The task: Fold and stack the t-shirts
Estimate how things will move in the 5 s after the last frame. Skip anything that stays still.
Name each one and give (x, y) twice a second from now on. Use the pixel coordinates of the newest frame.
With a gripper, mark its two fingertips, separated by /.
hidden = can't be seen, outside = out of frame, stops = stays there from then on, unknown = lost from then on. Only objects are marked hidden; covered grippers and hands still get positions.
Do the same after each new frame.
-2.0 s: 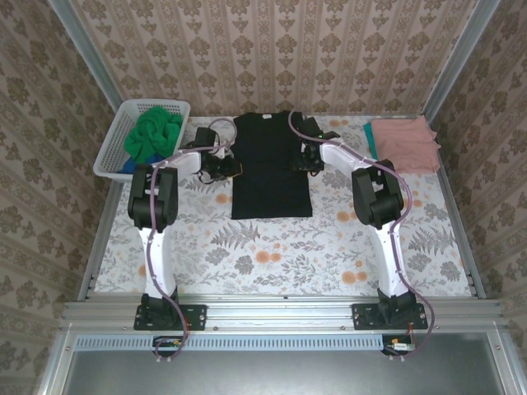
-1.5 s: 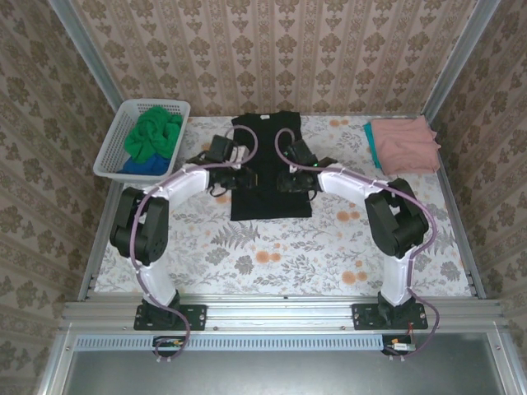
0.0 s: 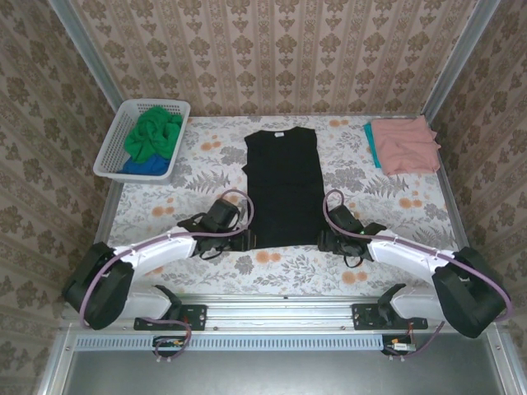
robot's left gripper: (238, 241)/(252, 241) (243, 246)/(255, 247) (245, 246)/(253, 246) (253, 240)/(264, 241) (255, 241)/(256, 241) (254, 234)/(254, 234) (249, 235)/(250, 235) (241, 189)/(242, 189) (244, 167)/(244, 167) (240, 159)/(244, 157) (250, 159)/(256, 158)
robot's right gripper: (324, 242)/(340, 244) (326, 243)/(339, 245) (325, 242)/(335, 243) (316, 236)/(327, 237) (321, 236)/(325, 237) (330, 232)/(331, 232) (329, 218)/(329, 218) (323, 177)/(323, 177) (315, 157)/(316, 158) (313, 150)/(321, 152) (303, 153)/(311, 155)

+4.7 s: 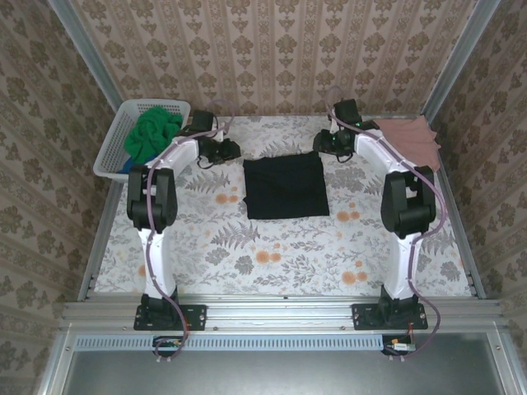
black t-shirt: (286, 187) (285, 185) (284, 185) (285, 187) (286, 189) (292, 194) (290, 198) (291, 201) stops
robot's left gripper: (235, 157)/(240, 155) (260, 163)/(264, 163) (251, 159)/(256, 158) (246, 177)/(254, 176) (269, 214)/(277, 215) (247, 202)/(255, 202) (232, 208)/(244, 208) (245, 204)/(255, 202) (247, 195)/(258, 195) (258, 219)/(269, 220) (259, 218)/(269, 220)
robot's right gripper: (316, 147)/(326, 149) (301, 159)/(308, 161) (316, 157)/(327, 160) (308, 143)/(323, 144) (288, 155)/(302, 153) (310, 189)/(325, 189) (319, 188)/(338, 188) (319, 209)/(336, 210) (321, 190)/(339, 191) (323, 170)/(333, 172) (317, 187)/(332, 189)

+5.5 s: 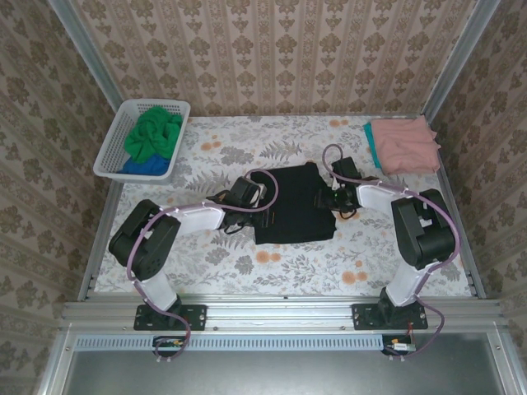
black t-shirt: (291, 205) (282, 209) (281, 210) (281, 210) (281, 210) (279, 210) (276, 210) (283, 207) (310, 195) (328, 189) (331, 189)
robot's left gripper: (259, 218)/(270, 219) (235, 218)/(259, 219) (226, 217)/(253, 217) (223, 217)/(249, 217) (225, 220)/(251, 220) (225, 219)/(251, 219) (226, 219)/(250, 218) (226, 219)/(250, 218) (216, 215)/(240, 213) stops
robot's right gripper: (318, 203)/(330, 205) (307, 208)/(320, 210) (322, 200)/(347, 206) (318, 204)/(337, 210) (305, 206)/(319, 208) (306, 205)/(315, 207) (297, 204)/(305, 205) (301, 201)/(302, 201) (334, 161)/(335, 160) (347, 173)/(348, 173) (351, 174)/(359, 174)

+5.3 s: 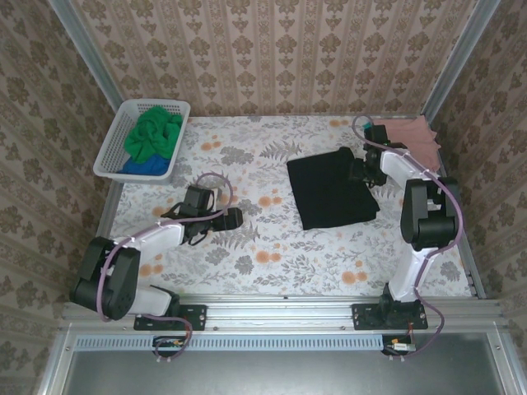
black t-shirt: (332, 189) (332, 189) (328, 190) (345, 172) (377, 150) (396, 138) (400, 141) (402, 146) stops
robot's left gripper: (215, 220)/(239, 217) (217, 222)/(240, 219) (218, 219)/(241, 217) (217, 219)/(240, 216) (215, 217)/(238, 214) (213, 217)/(236, 213) (213, 218)/(236, 215) (212, 216)/(236, 213) (206, 211)/(231, 208) (192, 215)/(219, 211) (165, 204)/(195, 197)
robot's right gripper: (355, 177)/(371, 180) (350, 182)/(363, 186) (347, 184)/(354, 186) (362, 162)/(363, 162) (385, 126)/(386, 126) (405, 114)/(406, 114) (428, 126)/(432, 127) (414, 133)/(443, 137) (400, 140)/(424, 148) (403, 133)/(429, 144) (341, 136)/(368, 138)

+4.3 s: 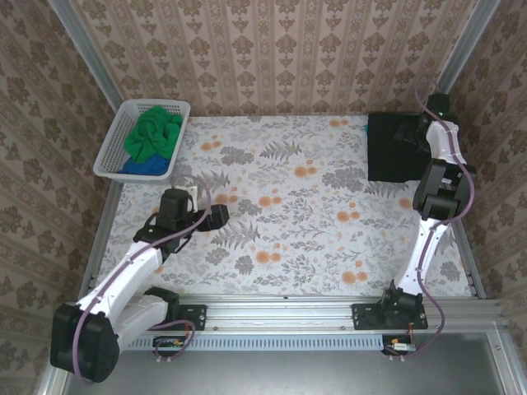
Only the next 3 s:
robot's left gripper: (198, 214)/(224, 211) (178, 213)/(207, 208) (157, 203)/(188, 201) (154, 191)/(184, 188) stops
robot's right gripper: (402, 138)/(427, 149) (374, 121)/(402, 127) (335, 149)/(364, 148) (354, 185)/(384, 187) (364, 181)/(393, 186) (359, 181)/(388, 185) (359, 181)/(388, 184)

